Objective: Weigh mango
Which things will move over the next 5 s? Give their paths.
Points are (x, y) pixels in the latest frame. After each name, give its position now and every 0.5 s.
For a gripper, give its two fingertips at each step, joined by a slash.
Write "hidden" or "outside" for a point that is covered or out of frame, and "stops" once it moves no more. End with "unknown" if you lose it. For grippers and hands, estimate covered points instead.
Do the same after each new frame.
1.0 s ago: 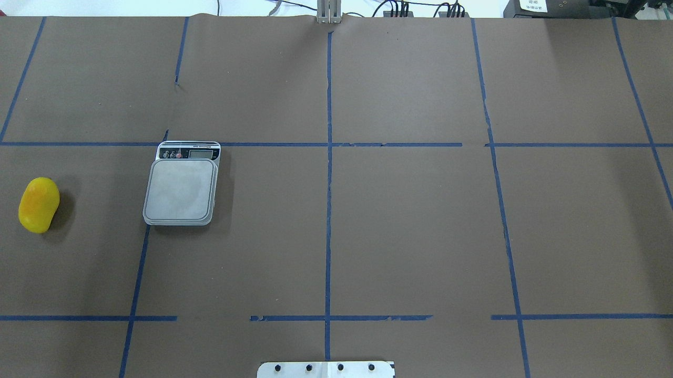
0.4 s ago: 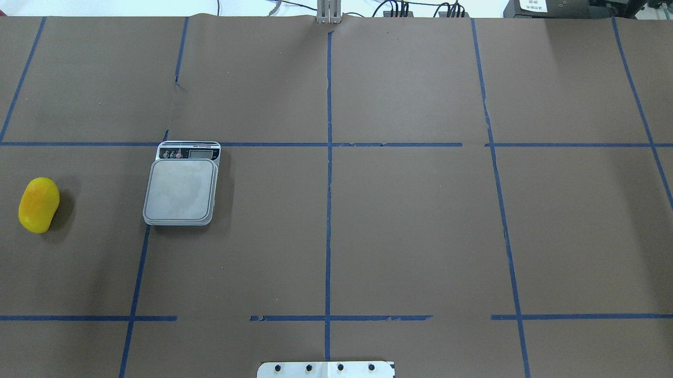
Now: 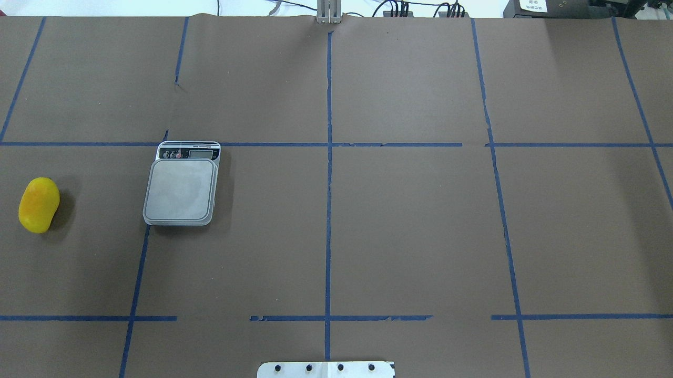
yellow mango: (39, 205) (39, 205) (39, 205) (39, 205) (40, 205) (45, 198) (69, 164) (108, 167) (147, 171) (165, 172) (166, 171)
robot's left gripper: outside outside outside/(33, 201) (22, 197)/(57, 203) (30, 198)/(57, 203) (35, 196)/(57, 201) (61, 157)/(87, 158) (129, 160)/(155, 158) (153, 171)/(178, 169) (150, 168)/(182, 166) (122, 144)/(160, 142)

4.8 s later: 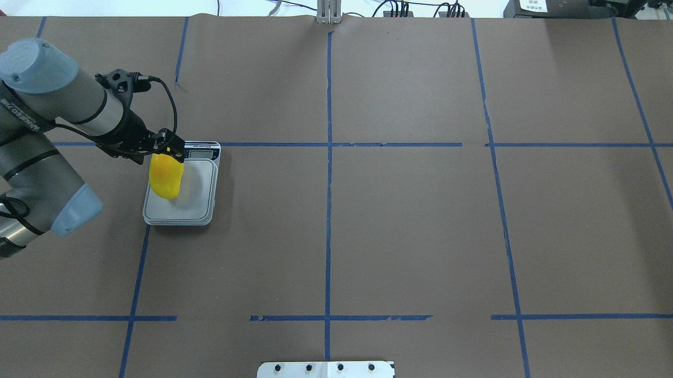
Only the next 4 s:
robot's left gripper: (142, 159)/(179, 157) (68, 121)/(109, 123) outside outside outside outside stops

